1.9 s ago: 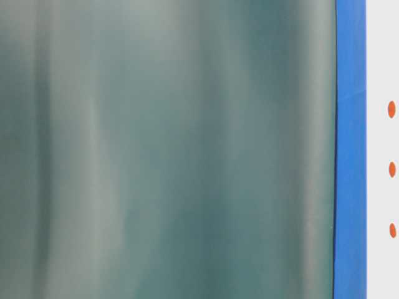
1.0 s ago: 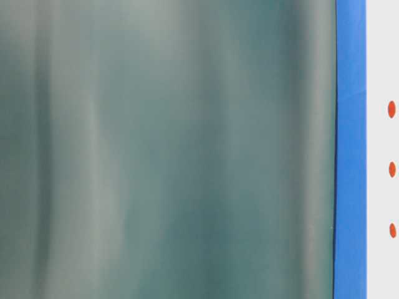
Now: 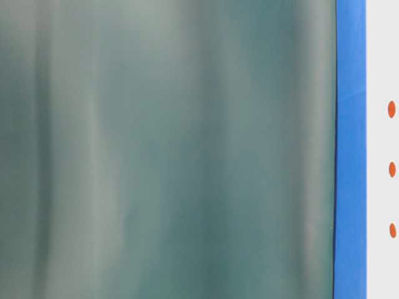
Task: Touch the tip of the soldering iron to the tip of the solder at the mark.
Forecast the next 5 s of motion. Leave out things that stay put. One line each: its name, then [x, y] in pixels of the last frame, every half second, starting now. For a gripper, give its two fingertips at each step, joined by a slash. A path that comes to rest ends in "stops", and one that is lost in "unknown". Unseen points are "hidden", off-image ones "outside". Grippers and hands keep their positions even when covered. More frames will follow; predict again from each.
red-handled soldering iron: hidden hidden hidden hidden hidden [373, 26] [341, 38] [320, 47] [319, 47] [318, 48] [316, 49]
yellow solder wire: hidden hidden hidden hidden hidden [385, 280] [337, 259] [319, 251] [331, 257] [357, 264] [390, 266]
left gripper: outside outside outside outside outside outside [326, 292]/[329, 296] [312, 277]/[316, 284] [323, 285]/[327, 292] [348, 291]/[352, 297] [381, 291]/[385, 297]
right gripper: outside outside outside outside outside outside [349, 3]/[347, 2] [333, 16]/[332, 10] stops

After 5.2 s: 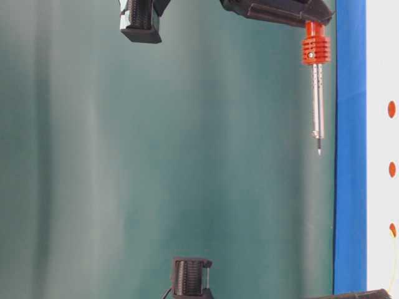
red-handled soldering iron: [316, 49] [326, 65] [342, 109] [353, 126] [357, 126] [359, 126] [362, 126] [362, 126] [362, 126] [362, 126] [350, 118]
yellow solder wire: [395, 265] [396, 265] [397, 265] [397, 265] [397, 266] [398, 266] [398, 265] [398, 265] [377, 270] [347, 277] [328, 283]
right gripper: [331, 17]/[330, 11] [339, 38]/[337, 31] [352, 87]/[351, 80] [363, 104]/[361, 98] [367, 103]/[366, 97] [370, 103]/[369, 97] [373, 104]/[372, 98] [373, 104]/[372, 98] [373, 104]/[372, 98] [373, 104]/[372, 98] [361, 96]/[360, 90]

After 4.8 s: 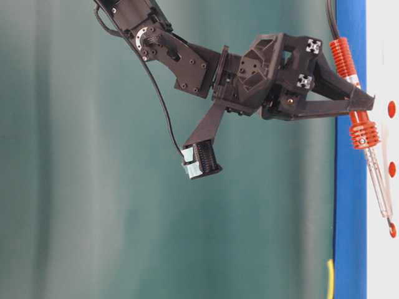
red-handled soldering iron: [362, 126] [337, 109] [323, 74] [324, 61] [326, 58] [333, 57] [347, 62] [361, 67] [367, 69] stops
yellow solder wire: [331, 280] [326, 286] [323, 288] [331, 266] [359, 242] [389, 229] stops
left gripper: outside outside outside outside [361, 237]/[365, 245] [389, 227]/[393, 235] stops
right gripper: [373, 104]/[372, 98] [348, 87]/[347, 81] [334, 47]/[332, 41] [334, 31]/[333, 25] [337, 29]/[336, 23] [343, 27]/[342, 21] [358, 33]/[357, 26] [372, 38]/[371, 31] [377, 40]/[377, 33] stops

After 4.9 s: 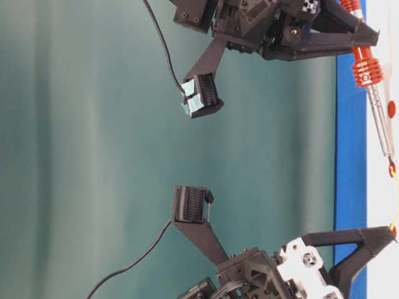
red-handled soldering iron: [367, 69] [367, 69] [367, 69] [367, 69] [358, 56] [345, 36] [333, 19] [333, 19] [336, 18] [342, 17] [356, 17]
yellow solder wire: [390, 230] [390, 230] [390, 230] [366, 244] [348, 254] [346, 254] [344, 250] [341, 226] [343, 210] [352, 210] [355, 210]
left gripper: [390, 229]/[395, 237] [390, 229]/[395, 237] [390, 229]/[395, 237] [363, 250]/[367, 258] [342, 265]/[346, 273] [340, 266]/[344, 274] [342, 255]/[346, 264] [359, 198]/[363, 206] [376, 161]/[379, 169] [390, 157]/[393, 165] [396, 156]/[398, 164]

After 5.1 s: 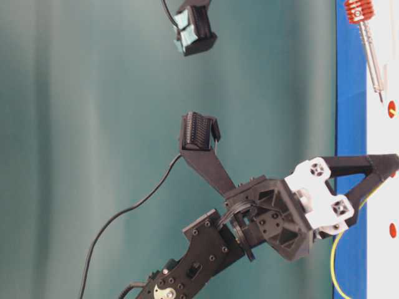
red-handled soldering iron: [361, 17] [369, 19] [369, 19] [369, 19] [369, 19] [369, 19] [369, 19] [369, 19] [342, 21] [328, 23] [334, 26]
yellow solder wire: [355, 210] [355, 212] [355, 211] [355, 211] [355, 211] [353, 210] [345, 213] [337, 235] [338, 241] [349, 248] hidden
left gripper: [397, 156]/[398, 164] [398, 158]/[398, 167] [398, 157]/[398, 166] [398, 156]/[398, 165] [398, 156]/[398, 165] [393, 158]/[395, 166] [373, 173]/[377, 181] [345, 219]/[349, 227] [342, 232]/[346, 241] [346, 252]/[350, 261] outside

